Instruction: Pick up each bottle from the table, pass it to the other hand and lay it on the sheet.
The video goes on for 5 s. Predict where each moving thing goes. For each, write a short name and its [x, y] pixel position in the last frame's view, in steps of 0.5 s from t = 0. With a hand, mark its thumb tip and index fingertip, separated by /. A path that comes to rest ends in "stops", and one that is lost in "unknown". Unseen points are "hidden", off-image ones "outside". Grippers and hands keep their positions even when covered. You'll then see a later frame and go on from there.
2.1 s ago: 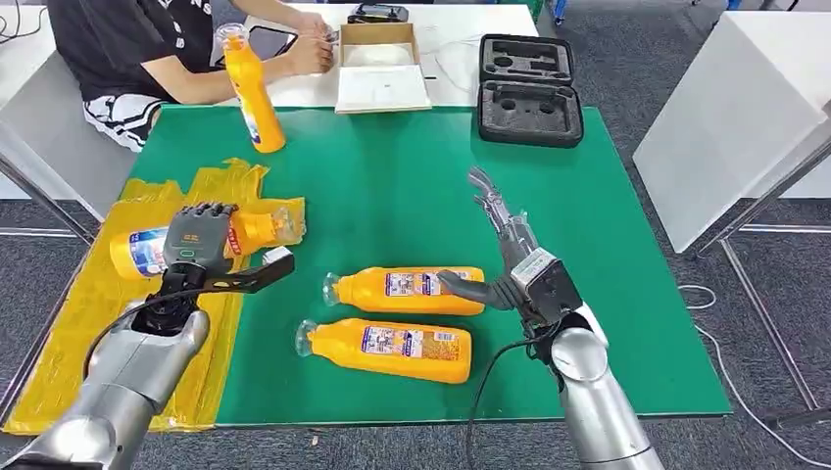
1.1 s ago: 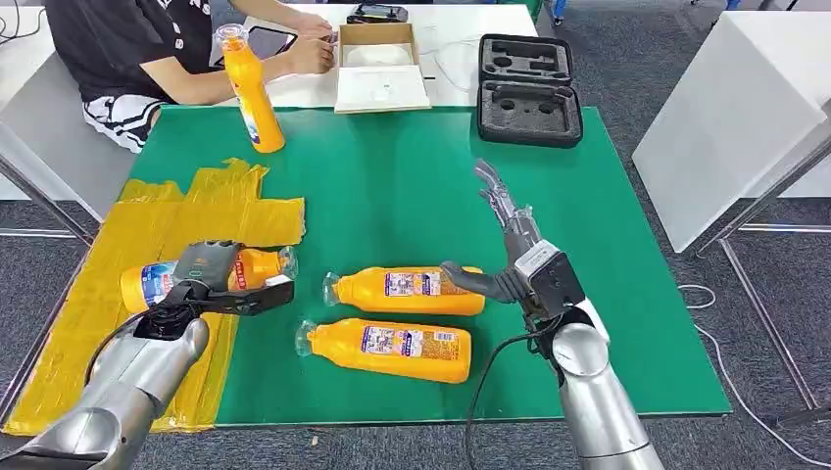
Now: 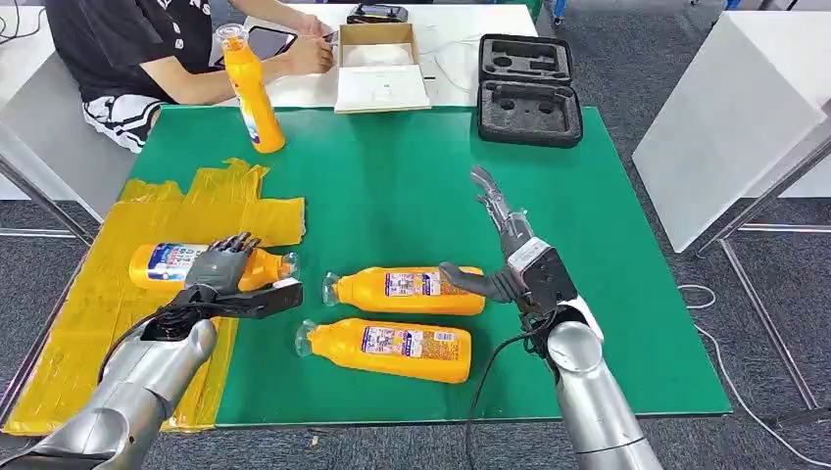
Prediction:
orange detergent bottle: [212, 266] [212, 266] [225, 269] [247, 271] [247, 271] [242, 268] [220, 249] [174, 177] [177, 115] [193, 93] [206, 95]
left robot hand: [241, 286]/[260, 239] [241, 286]/[260, 239] [243, 273]/[242, 211] [237, 252]/[192, 160] [258, 257]/[191, 166] [260, 259]/[195, 170] [264, 259]/[200, 170] [267, 261]/[204, 174] [284, 262]/[228, 176] [295, 264]/[243, 178] [300, 266]/[249, 180]
right robot hand: [440, 266]/[473, 168] [440, 266]/[473, 169] [440, 272]/[475, 177] [443, 287]/[477, 192] [446, 296]/[469, 201] [452, 318]/[453, 230] [455, 329]/[451, 248] [455, 335]/[460, 254] [454, 326]/[466, 249] [454, 318]/[467, 251] [456, 313]/[466, 258]
human hand on the left: [326, 39]/[332, 47] [326, 38]/[332, 45] [326, 37]/[333, 45] [323, 37]/[330, 45] [295, 75]/[296, 86] [203, 207]/[174, 241] [181, 210]/[162, 250] [148, 140]/[142, 181] [166, 122]/[173, 151] [181, 109]/[187, 128] [184, 88]/[182, 101]
human hand on the right: [318, 26]/[328, 35] [321, 25]/[331, 34] [322, 25]/[330, 34] [321, 26]/[329, 35] [324, 27]/[328, 39] [327, 27]/[321, 51] stops

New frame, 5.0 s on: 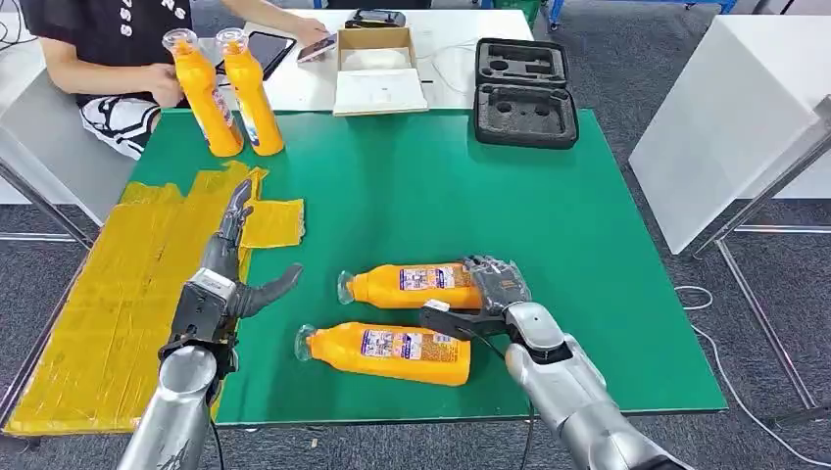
orange detergent bottle: [422, 286] [420, 283] [430, 250] [435, 211] [387, 227] [339, 242] [324, 250] [316, 255] [301, 254] [244, 241] [228, 240]
smartphone: [317, 48] [319, 46] [319, 42] [320, 37] [320, 36] stops
left robot hand: [300, 266]/[249, 180] [301, 266]/[249, 180] [309, 265]/[261, 178] [321, 265]/[280, 177] [332, 269]/[297, 182] [342, 274]/[315, 186] [343, 278]/[320, 199] [341, 281]/[323, 215] [329, 276]/[311, 219] [281, 254]/[248, 217] [253, 262]/[245, 212]
right robot hand: [456, 313]/[466, 258] [457, 312]/[467, 257] [460, 294]/[479, 240] [457, 273]/[485, 220] [417, 286]/[440, 228] [377, 299]/[394, 236] [362, 305]/[375, 244] [354, 311]/[364, 252] [354, 310]/[368, 248] [372, 296]/[408, 207] [395, 281]/[449, 180]
human hand on the left: [184, 88]/[182, 101] [284, 69]/[289, 78] [322, 54]/[331, 61] [321, 43]/[329, 50] [320, 38]/[331, 47] stops
human hand on the right: [326, 32]/[321, 57] [327, 32]/[324, 54] [325, 29]/[326, 48] [322, 26]/[327, 40] [321, 21]/[327, 36] stops

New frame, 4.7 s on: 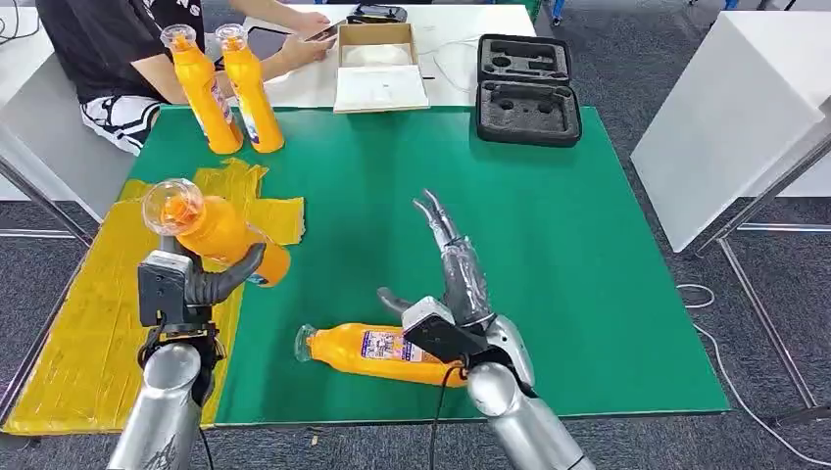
orange detergent bottle: [221, 235] [234, 243] [223, 260] [205, 281] [203, 286] [210, 275] [224, 268] [236, 273] stops
left robot hand: [262, 245]/[223, 216] [247, 273]/[260, 210] [239, 284]/[253, 229] [228, 301]/[237, 248] [228, 302]/[236, 247] [229, 295]/[236, 243] [236, 287]/[244, 237] [236, 274]/[238, 213] [203, 263]/[193, 188] [177, 274]/[177, 195] [184, 283]/[187, 205]
right robot hand: [379, 291]/[425, 191] [405, 274]/[465, 173] [403, 274]/[461, 170] [399, 276]/[456, 172] [393, 277]/[446, 173] [386, 278]/[433, 173] [380, 282]/[424, 176] [384, 294]/[418, 190] [388, 336]/[389, 245] [402, 389]/[369, 317] [428, 400]/[396, 333]

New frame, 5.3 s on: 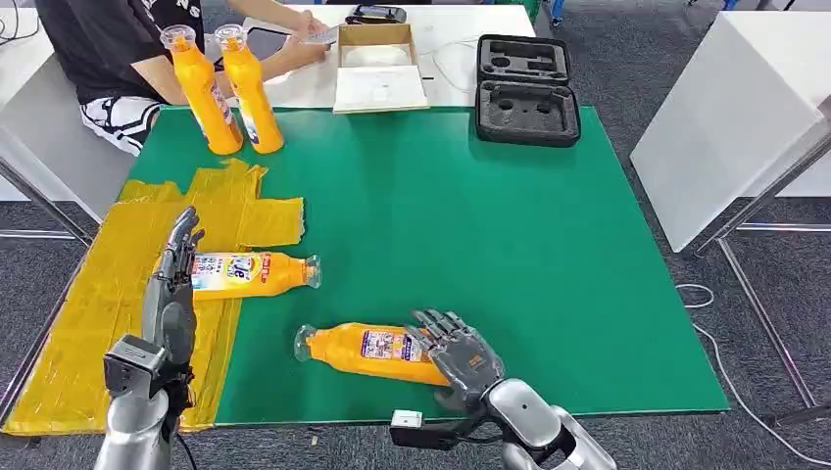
orange detergent bottle: [235, 275] [235, 275] [235, 276] [235, 277] [225, 257] [202, 204] [181, 151] [165, 108] stops
orange detergent bottle: [386, 353] [382, 341] [382, 336] [382, 333] [389, 300] [392, 248] [375, 233] [354, 223] [319, 230] [326, 234] [361, 219]
left robot hand: [188, 287]/[193, 208] [192, 286]/[199, 202] [194, 285]/[203, 202] [197, 285]/[207, 203] [198, 285]/[208, 207] [223, 285]/[225, 209] [287, 284]/[270, 202] [336, 282]/[303, 198] [326, 279]/[286, 209] [314, 278]/[274, 206] [308, 281]/[291, 183]
right robot hand: [434, 393]/[406, 327] [424, 375]/[403, 316] [421, 369]/[402, 312] [419, 365]/[402, 309] [420, 341]/[416, 283] [415, 303]/[432, 241] [394, 295]/[418, 230] [373, 289]/[400, 221] [349, 295]/[369, 223] [358, 296]/[377, 225] [380, 283]/[405, 218]
human hand on the left: [316, 36]/[330, 47] [313, 32]/[329, 42] [270, 98]/[274, 119] [217, 182]/[205, 217] [186, 218]/[168, 262] [180, 181]/[169, 222] [159, 141]/[157, 173] [167, 99]/[172, 121] [289, 48]/[300, 60] [316, 43]/[332, 49] [316, 40]/[331, 49]
human hand on the right: [322, 23]/[327, 35] [327, 19]/[327, 35] [328, 22]/[327, 42] [327, 27]/[326, 52] [325, 27]/[326, 55] [324, 23]/[325, 52] [323, 25]/[322, 51] [322, 26]/[320, 49] [321, 27]/[324, 41] [313, 16]/[325, 34] [311, 15]/[325, 32]

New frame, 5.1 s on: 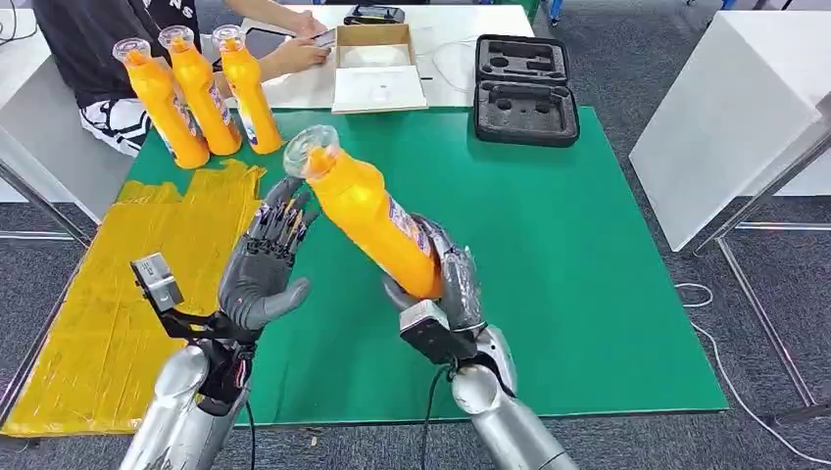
orange detergent bottle: [369, 216] [363, 223] [343, 242] [320, 259] [302, 267] [297, 269] [297, 271] [296, 275] [297, 274] [298, 273] [276, 249]
left robot hand: [306, 282]/[296, 178] [319, 288]/[303, 184] [323, 288]/[307, 187] [322, 286]/[313, 187] [317, 284]/[304, 186] [315, 286]/[304, 191] [315, 288]/[307, 210] [314, 290]/[304, 228] [315, 286]/[305, 224] [315, 281]/[305, 219] [306, 262]/[269, 211]
right robot hand: [384, 279]/[412, 216] [379, 296]/[401, 230] [366, 311]/[379, 243] [350, 326]/[358, 257] [336, 334]/[342, 265] [329, 335]/[336, 266] [330, 338]/[335, 269] [335, 344]/[338, 269] [347, 348]/[350, 259] [359, 351]/[361, 250] [413, 338]/[408, 234]
human hand on the right: [310, 16]/[325, 32] [319, 25]/[327, 37] [313, 15]/[326, 34] [315, 18]/[326, 35] [323, 19]/[326, 36] [330, 17]/[326, 35] [327, 19]/[326, 35] [325, 21]/[326, 35] stops

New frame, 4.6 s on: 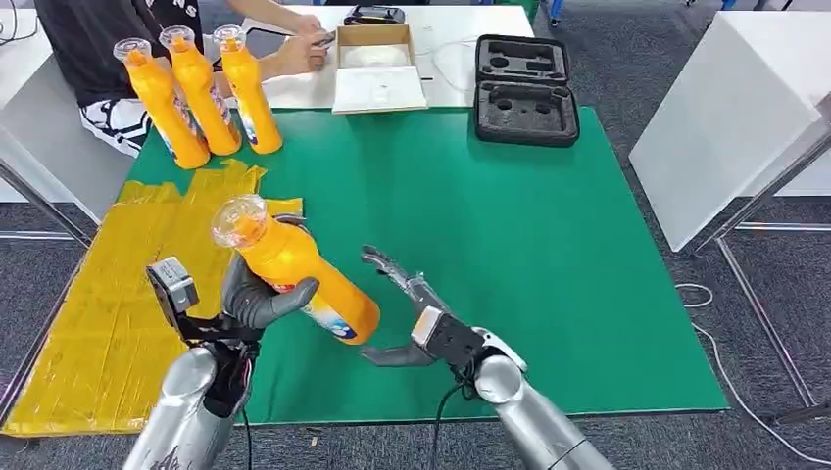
orange detergent bottle: [299, 273] [270, 243] [253, 248] [242, 253] [240, 260] [231, 267] [204, 292] [193, 295] [193, 295] [200, 309] [226, 325]
left robot hand: [316, 280]/[305, 218] [304, 257]/[260, 209] [292, 269]/[284, 218] [283, 280]/[298, 227] [279, 287]/[297, 235] [270, 293]/[288, 244] [244, 305]/[257, 253] [236, 299]/[249, 241] [236, 297]/[249, 240] [253, 280]/[271, 221] [253, 286]/[269, 216]
right robot hand: [361, 352]/[364, 248] [426, 335]/[419, 231] [428, 330]/[432, 221] [430, 324]/[441, 212] [430, 317]/[441, 204] [430, 312]/[441, 199] [426, 308]/[434, 198] [421, 305]/[428, 196] [421, 305]/[427, 197] [422, 312]/[432, 205] [423, 312]/[434, 204]

